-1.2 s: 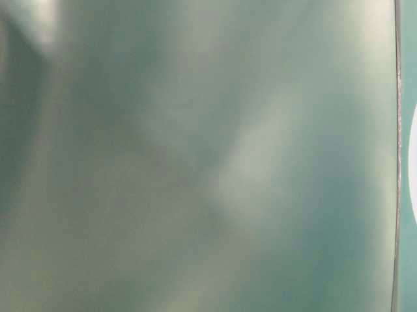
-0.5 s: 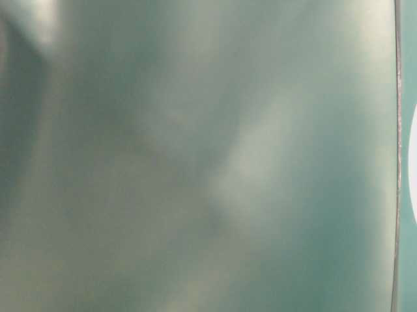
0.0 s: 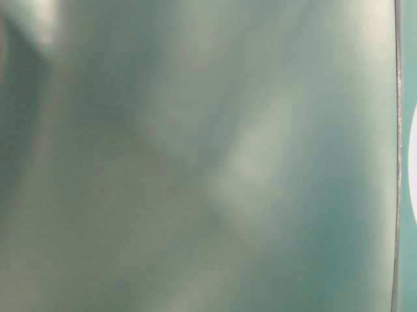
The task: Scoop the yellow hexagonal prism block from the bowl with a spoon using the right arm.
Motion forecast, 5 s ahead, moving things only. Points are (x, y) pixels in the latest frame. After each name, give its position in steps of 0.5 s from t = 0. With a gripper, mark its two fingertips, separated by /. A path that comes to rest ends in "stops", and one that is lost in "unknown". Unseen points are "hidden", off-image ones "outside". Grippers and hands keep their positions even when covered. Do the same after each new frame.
red plastic spoon: hidden hidden hidden hidden hidden hidden hidden hidden (403, 33) (368, 40) (391, 63)
robot's right gripper: outside outside outside outside outside outside outside outside outside outside/(318, 9) (356, 39)/(357, 50)

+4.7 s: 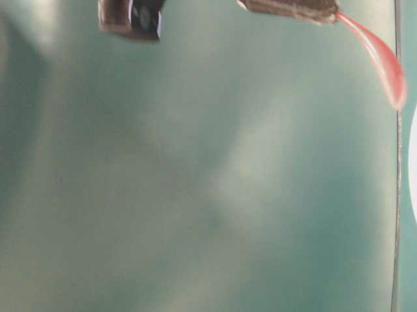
red plastic spoon: (381, 52) (398, 70) (406, 82) (415, 76) hidden hidden (415, 144) (412, 156) (405, 175) (350, 176) (240, 152)
yellow hexagonal prism block: hidden hidden hidden hidden hidden hidden hidden hidden (412, 235) (354, 219) (235, 178)
robot's right gripper: (326, 12)/(329, 25) (364, 58)/(365, 66) (380, 75)/(377, 75) (410, 76)/(404, 75) outside (413, 130)/(406, 125) (402, 151)/(396, 143) (393, 162)/(388, 153) (378, 168)/(374, 159) (307, 149)/(311, 145) (201, 96)/(208, 102)

